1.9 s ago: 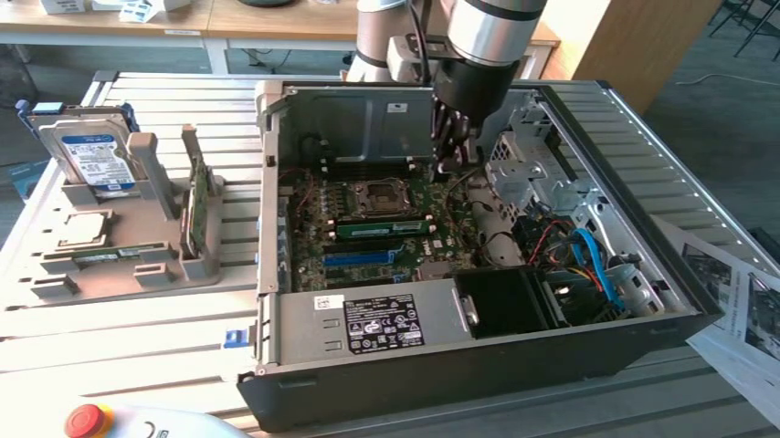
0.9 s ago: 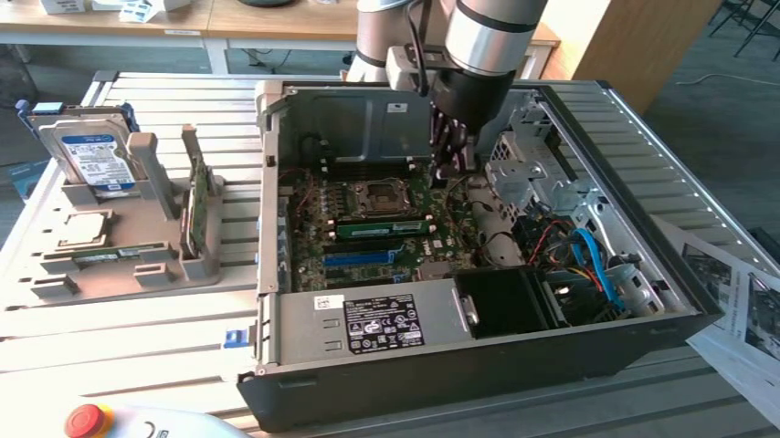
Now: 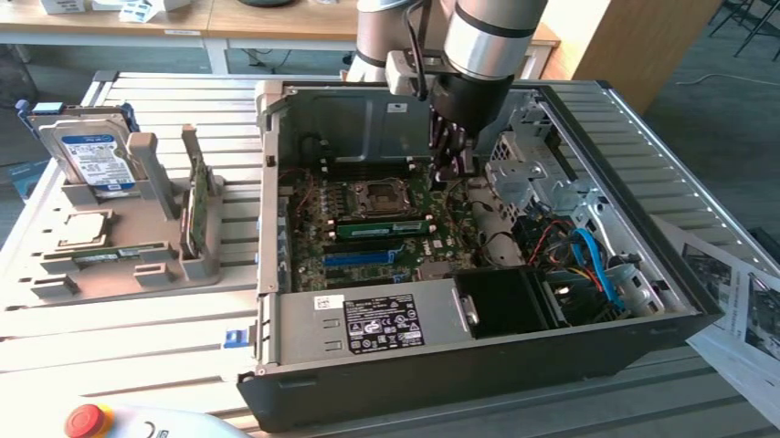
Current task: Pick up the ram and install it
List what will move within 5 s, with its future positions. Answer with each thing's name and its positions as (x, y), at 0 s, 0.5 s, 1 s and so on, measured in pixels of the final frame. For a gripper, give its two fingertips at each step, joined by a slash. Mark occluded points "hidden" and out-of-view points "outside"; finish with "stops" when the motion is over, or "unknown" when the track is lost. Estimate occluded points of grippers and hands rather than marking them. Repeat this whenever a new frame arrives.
gripper: (434, 188)/(435, 188) (434, 188)/(434, 188) (435, 190)/(435, 190) (435, 190)/(435, 191) (435, 194)/(435, 194) (433, 199)/(433, 199) (432, 203)/(432, 203) stops

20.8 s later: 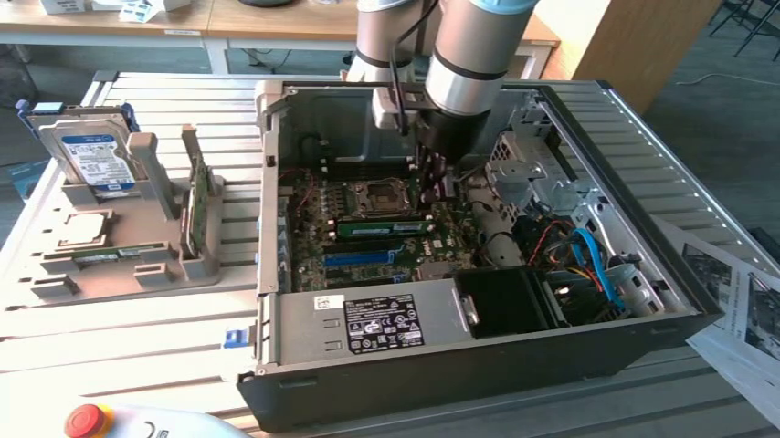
gripper: (420, 207)/(420, 207) (413, 207)/(414, 207) (405, 208)/(405, 208) (398, 208)/(398, 208) (392, 208)/(392, 208) (387, 208)/(387, 208) stops

